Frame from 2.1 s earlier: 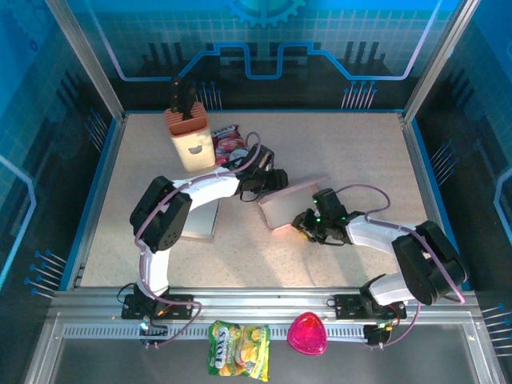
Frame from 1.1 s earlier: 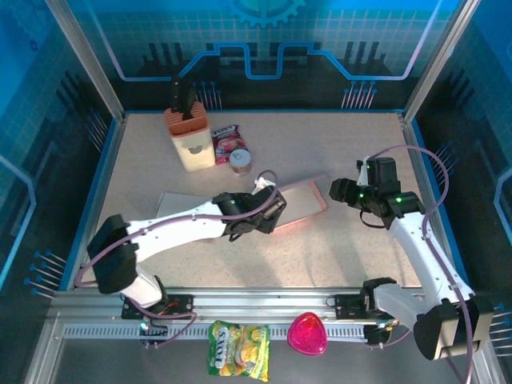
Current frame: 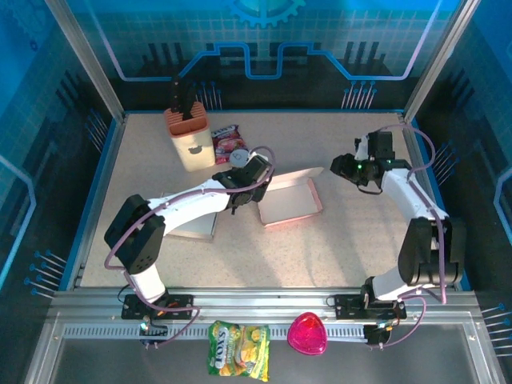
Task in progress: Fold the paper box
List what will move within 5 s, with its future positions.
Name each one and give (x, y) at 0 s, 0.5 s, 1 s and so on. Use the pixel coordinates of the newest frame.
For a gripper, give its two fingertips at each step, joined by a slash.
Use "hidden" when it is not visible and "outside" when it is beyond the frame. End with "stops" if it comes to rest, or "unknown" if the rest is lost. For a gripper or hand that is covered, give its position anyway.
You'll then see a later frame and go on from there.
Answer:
pink paper box: (290, 198) (287, 196) (284, 193) (280, 191) (277, 189) (274, 187) (272, 187) (272, 187) (279, 187) (286, 190) (290, 197)
robot's left gripper: (239, 177)/(257, 185) (244, 177)/(254, 183) (241, 175)/(250, 180) (241, 171)/(249, 176) (240, 172)/(248, 175) (232, 171)/(241, 174) (229, 170)/(238, 173) (237, 173)/(237, 173) (249, 177)/(249, 177) (260, 173)/(260, 173) (261, 183)/(261, 183)
robot's right gripper: (333, 168)/(341, 172) (326, 172)/(338, 172) (311, 166)/(324, 161) (309, 169)/(315, 166) (308, 168)/(308, 168) (306, 169)/(307, 169) (306, 169)/(306, 169) (302, 171)/(302, 170) (309, 172)/(310, 172) (317, 177)/(317, 176) (318, 183)/(319, 183)

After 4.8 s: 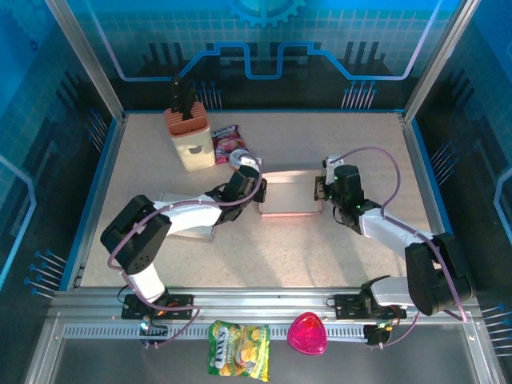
pink paper box: (291, 194) (291, 201) (292, 206) stops
robot's left gripper: (261, 181)/(261, 181) (262, 187)/(262, 187) (262, 193)/(263, 193) (261, 193)/(261, 193) (260, 193)/(261, 193) (261, 193)/(261, 193) (263, 193)/(263, 193) (263, 194)/(263, 194) (258, 207)/(267, 209) (259, 228)/(275, 230) (233, 200)/(254, 197)
robot's right gripper: (318, 178)/(319, 178) (320, 188)/(321, 187) (308, 202)/(323, 203) (294, 219)/(314, 220) (303, 204)/(321, 206) (327, 172)/(338, 184) (319, 181)/(328, 191) (314, 196)/(322, 204) (314, 202)/(321, 208) (314, 206)/(322, 212) (315, 207)/(329, 216)

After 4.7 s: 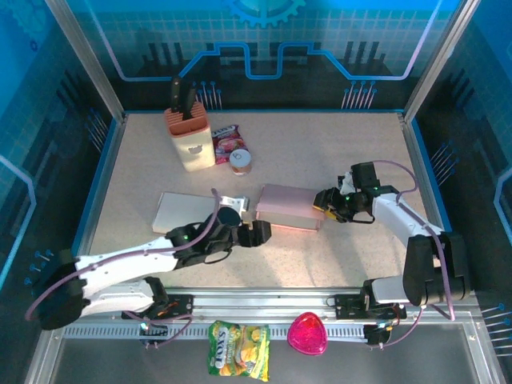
robot's left gripper: (250, 226)/(269, 227) (240, 186)/(261, 184) (249, 200)/(265, 200) (254, 205)/(264, 204) (256, 210)/(264, 209) (257, 212)/(266, 210) (260, 212)/(266, 211) (261, 211)/(262, 210) (260, 210)/(260, 210) (250, 211)/(262, 212) (270, 211)/(281, 229)
robot's right gripper: (314, 205)/(325, 213) (315, 207)/(331, 217) (314, 209)/(327, 217) (315, 212)/(325, 217) (316, 213)/(324, 217) (316, 213)/(328, 219) (315, 208)/(329, 216) (311, 203)/(325, 213) (307, 203)/(316, 211) (303, 200)/(308, 206) (306, 199)/(310, 206)

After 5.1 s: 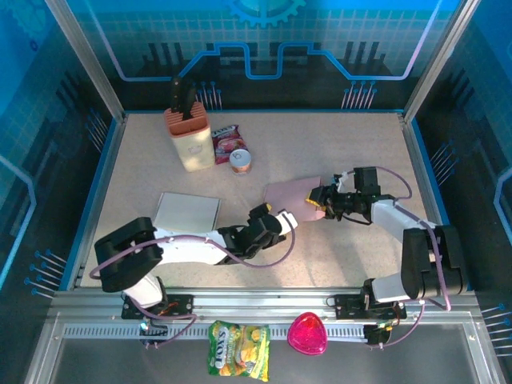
pink paper box: (294, 201) (297, 201) (295, 199) (295, 200) (290, 204) (285, 207) stops
robot's left gripper: (269, 209)/(279, 227) (272, 203)/(278, 218) (275, 206)/(277, 211) (277, 207)/(278, 211) (272, 215)/(274, 219) (270, 217)/(273, 221) (273, 208)/(278, 215) stops
robot's right gripper: (306, 199)/(310, 206) (308, 203)/(311, 211) (309, 201)/(312, 211) (318, 191)/(322, 207) (334, 196)/(342, 210) (315, 213)/(326, 224) (304, 201)/(315, 214) (302, 199)/(312, 213) (299, 198)/(309, 212) (296, 196)/(304, 208) (298, 197)/(303, 205)

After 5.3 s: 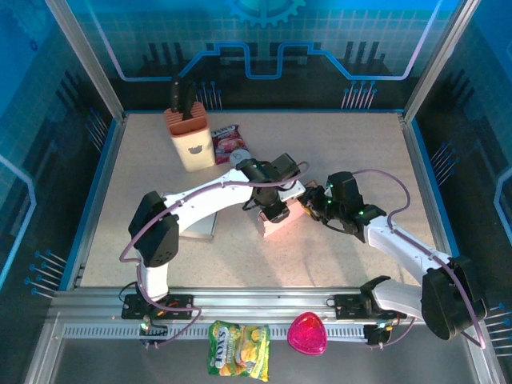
robot's left gripper: (274, 207)/(280, 217) (274, 209)/(278, 216) (272, 215)/(275, 222) (272, 215)/(275, 223) (271, 216)/(274, 224) (272, 215)/(275, 223) (272, 215)/(275, 223) (270, 211)/(274, 221) (266, 207)/(271, 219) (263, 204)/(269, 216) (257, 197)/(268, 213)
robot's right gripper: (298, 198)/(303, 204) (326, 181)/(334, 189) (322, 183)/(333, 186) (313, 193)/(321, 194) (315, 196)/(320, 196) (317, 195)/(321, 195) (320, 195)/(321, 195) (324, 196)/(324, 196) (320, 196)/(321, 196) stops

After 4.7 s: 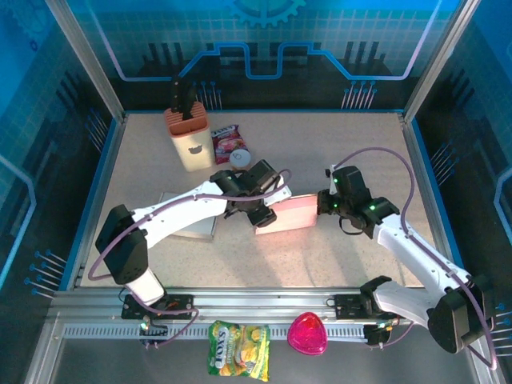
robot's left gripper: (261, 203)/(269, 217) (249, 195)/(262, 207) (235, 202)/(252, 211) (241, 203)/(256, 210) (248, 203)/(255, 206) (241, 200)/(254, 205) (241, 195)/(251, 200) (243, 195)/(252, 199) (246, 198)/(252, 201) (246, 197)/(252, 200) (244, 195)/(253, 199)

